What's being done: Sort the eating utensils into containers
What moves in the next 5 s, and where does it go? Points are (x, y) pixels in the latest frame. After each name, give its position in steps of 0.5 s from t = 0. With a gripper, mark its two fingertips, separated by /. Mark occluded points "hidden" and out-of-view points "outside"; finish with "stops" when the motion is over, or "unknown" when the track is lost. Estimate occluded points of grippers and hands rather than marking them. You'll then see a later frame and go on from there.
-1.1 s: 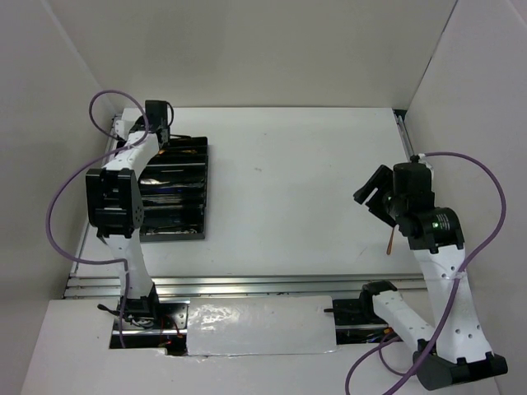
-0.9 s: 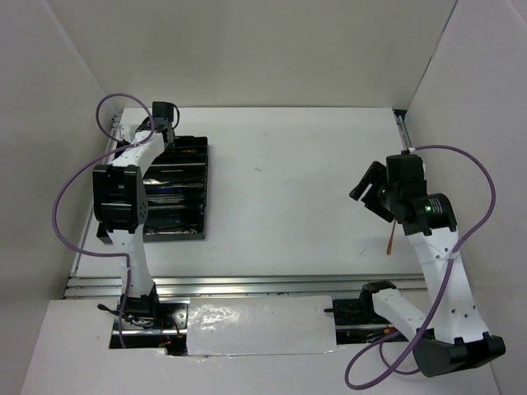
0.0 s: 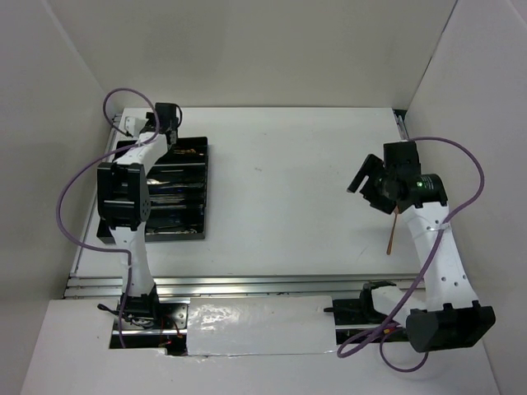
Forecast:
copper fork: (394, 224) (394, 224) (394, 224) (394, 224) (394, 224) (383, 217) (337, 193) (247, 161) (206, 175) (175, 188) (163, 212)
robot's left gripper: (168, 144)/(171, 124) (223, 146)/(243, 140) (215, 160)/(235, 163) (214, 161)/(234, 164) (208, 157)/(229, 159) (205, 152)/(226, 154) (199, 152)/(218, 151) (128, 154)/(145, 142) (122, 177)/(141, 161) (85, 139)/(97, 116) (88, 144)/(99, 120)
robot's right gripper: (350, 189)/(372, 203) (370, 207)/(389, 226) (390, 214)/(407, 235) (390, 218)/(404, 235) (392, 220)/(402, 230) (387, 218)/(388, 219) (340, 187)/(340, 187) (245, 157)/(245, 157) (193, 173)/(193, 173) (170, 188)/(170, 188) (161, 214)/(164, 208)

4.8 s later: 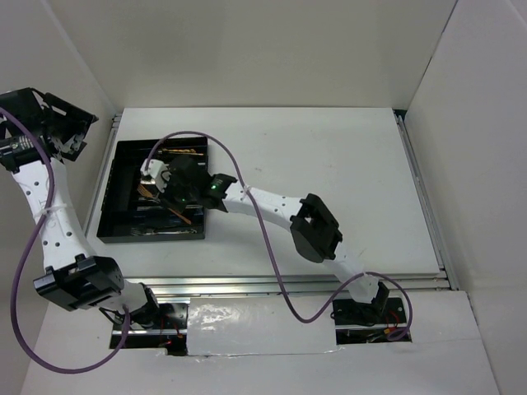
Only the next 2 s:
copper fork: (164, 205) (161, 222) stops
robot's left gripper: (84, 141)/(95, 117) (89, 144)/(100, 120) (105, 139)/(118, 117) (152, 133)/(174, 122) (161, 138)/(185, 130)
robot's right gripper: (162, 204)/(162, 204) (157, 223)/(165, 205) (185, 182)/(209, 166) (311, 181)/(342, 188) (342, 191)/(373, 203)

